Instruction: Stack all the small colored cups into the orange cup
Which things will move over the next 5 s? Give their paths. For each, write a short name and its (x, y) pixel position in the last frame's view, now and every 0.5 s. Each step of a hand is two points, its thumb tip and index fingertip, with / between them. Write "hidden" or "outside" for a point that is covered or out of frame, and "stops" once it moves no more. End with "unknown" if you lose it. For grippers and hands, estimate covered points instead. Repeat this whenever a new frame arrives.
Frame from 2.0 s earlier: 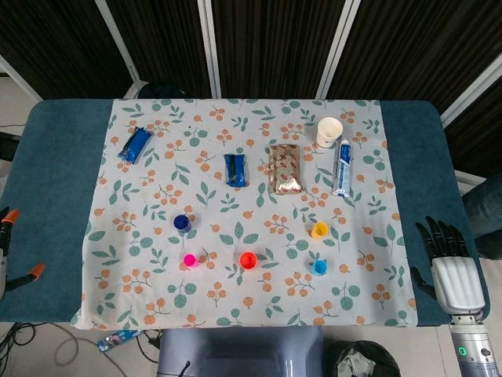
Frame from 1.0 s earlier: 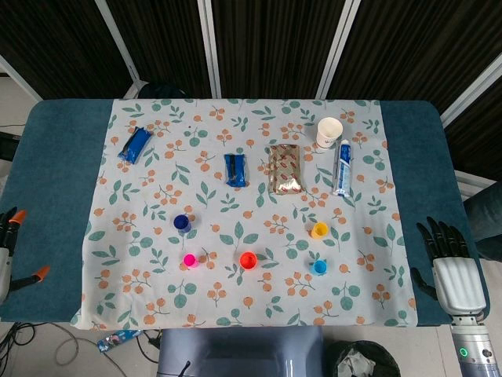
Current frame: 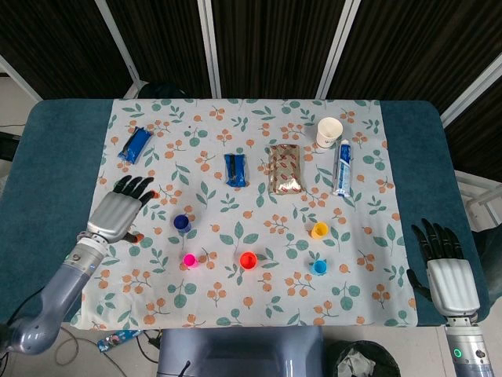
dark blue cup: (182, 224) (182, 224) (182, 224) (183, 222) (185, 222) (194, 226) (215, 234) (236, 246) (246, 252) (247, 254) (248, 260)
left robot hand: (143, 236)/(158, 195) (164, 239)/(177, 204) (173, 236)/(185, 207) (177, 231)/(187, 207) (179, 230)/(189, 209) (188, 233)/(198, 214) (208, 242)/(218, 222) (228, 252)/(240, 233) (238, 259)/(251, 240) (239, 261)/(252, 243) (236, 266)/(255, 239)
right robot hand: (409, 270)/(413, 226) (412, 270)/(416, 225) (412, 270)/(416, 225) (411, 270)/(415, 225) (411, 270)/(416, 225) (411, 270)/(416, 226) (410, 270)/(415, 226) (411, 270)/(416, 226) (413, 269)/(419, 225) (416, 269)/(422, 224) (417, 269)/(424, 224)

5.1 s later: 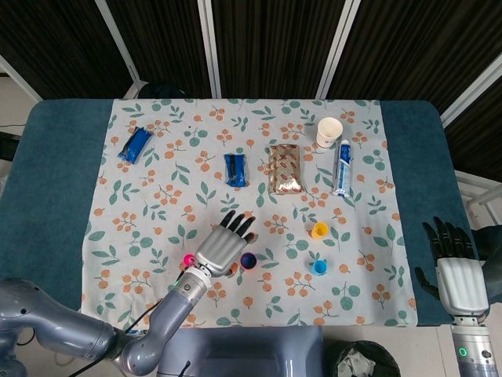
yellow cup: (319, 230) (319, 230) (319, 230) (319, 230) (319, 230) (319, 230) (319, 230) (319, 230) (312, 233) (297, 248) (279, 257)
left robot hand: (236, 266)/(255, 239) (209, 251)/(229, 206) (111, 243)/(105, 193) (68, 249)/(49, 199) (56, 250)/(33, 202) (52, 250)/(28, 201) (50, 248)/(24, 199) stops
right robot hand: (417, 269)/(424, 224) (416, 270)/(422, 225) (405, 273)/(408, 228) (387, 269)/(387, 221) (346, 251)/(340, 209) (326, 244)/(319, 214) (322, 241)/(317, 218) (320, 238)/(316, 219) (314, 242)/(310, 223) (299, 258)/(294, 238) (281, 267)/(275, 247)

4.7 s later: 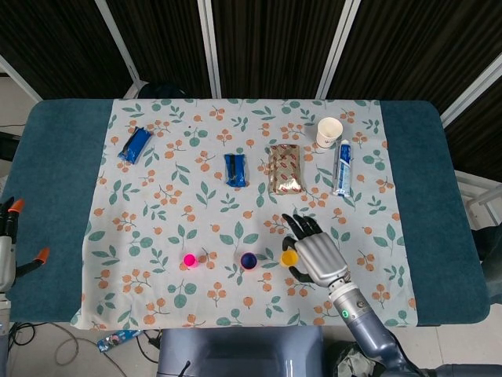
yellow cup: (289, 258) (270, 256) (256, 256) (250, 259) stops
right robot hand: (291, 268)/(285, 248) (273, 266)/(267, 246) (259, 266)/(252, 246) (253, 268)/(246, 248) (259, 269)/(247, 239) (283, 268)/(272, 238) (299, 271)/(289, 243) (310, 273)/(301, 248) (316, 275)/(308, 252) (321, 276)/(315, 255) (323, 277)/(318, 258)

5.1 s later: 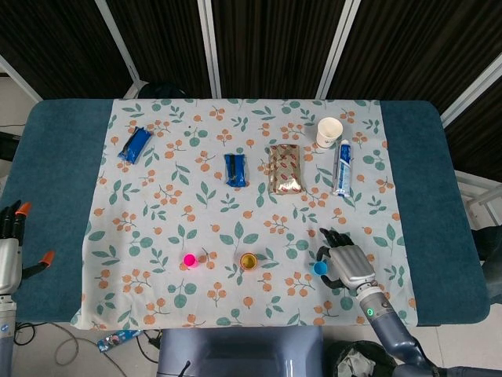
light blue cup: (319, 269) (313, 265) (290, 255) (269, 260) (257, 262) stops
left robot hand: (53, 252)/(30, 203) (52, 252)/(29, 203) (51, 251)/(28, 203) (51, 251)/(28, 203) (51, 251)/(27, 202) (50, 251)/(26, 202) (51, 251)/(28, 202) (56, 254)/(36, 205) (85, 257)/(82, 203) (140, 269)/(163, 220) (177, 280)/(202, 237)
right robot hand: (323, 277)/(318, 259) (317, 274)/(313, 256) (293, 263)/(288, 245) (273, 269)/(267, 251) (262, 271)/(255, 253) (261, 270)/(253, 248) (274, 272)/(262, 235) (325, 263)/(316, 221) (398, 279)/(400, 235) (406, 282)/(410, 239) (402, 284)/(406, 241)

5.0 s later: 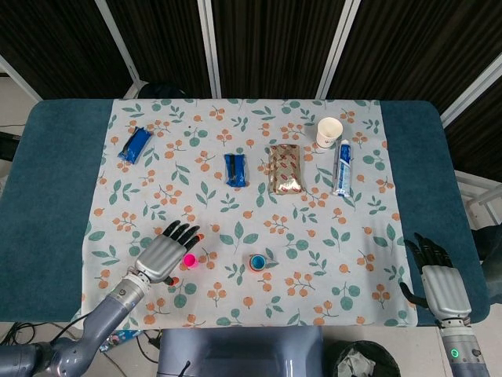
pink cup: (190, 261) (190, 261) (190, 261) (191, 260) (192, 261) (192, 261) (193, 259) (213, 249) (240, 254) (251, 258) (256, 261)
left robot hand: (177, 280)/(202, 237) (184, 271)/(199, 243) (184, 267)/(196, 246) (186, 265)/(196, 245) (187, 267)/(197, 250) (187, 267)/(198, 251) (189, 266)/(198, 250) (209, 257)/(218, 240) (235, 261)/(246, 244) (245, 265)/(257, 249) (249, 267)/(262, 251)

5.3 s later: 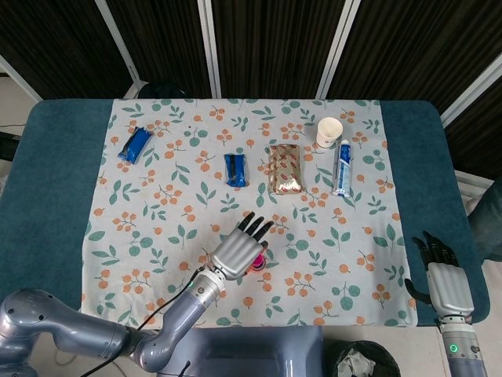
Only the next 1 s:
left robot hand: (250, 268)/(264, 252) (247, 269)/(273, 231) (186, 245)/(205, 195)

